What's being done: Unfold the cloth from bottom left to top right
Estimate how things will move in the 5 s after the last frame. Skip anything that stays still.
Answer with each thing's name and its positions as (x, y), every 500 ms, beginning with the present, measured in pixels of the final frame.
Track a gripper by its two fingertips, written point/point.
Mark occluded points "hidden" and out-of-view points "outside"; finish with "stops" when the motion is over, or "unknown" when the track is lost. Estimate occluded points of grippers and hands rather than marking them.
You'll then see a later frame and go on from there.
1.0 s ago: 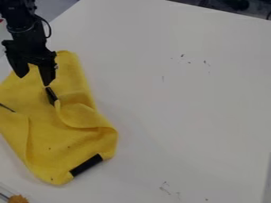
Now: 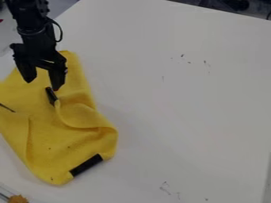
yellow cloth with black tape: (53, 118) (53, 118) (53, 118) (53, 118) (53, 118) (50, 120) (51, 119) (55, 118) (59, 117) (62, 118) (64, 117)
black robot gripper: (29, 82)/(55, 91) (33, 92)/(59, 99) (36, 97)/(62, 104) (37, 96)/(62, 103) (38, 96)/(62, 102) (47, 100)/(53, 101) (62, 86)/(66, 87) (91, 73)/(95, 74) (105, 83)/(110, 83) (110, 86)/(117, 87) (114, 78)/(138, 83)

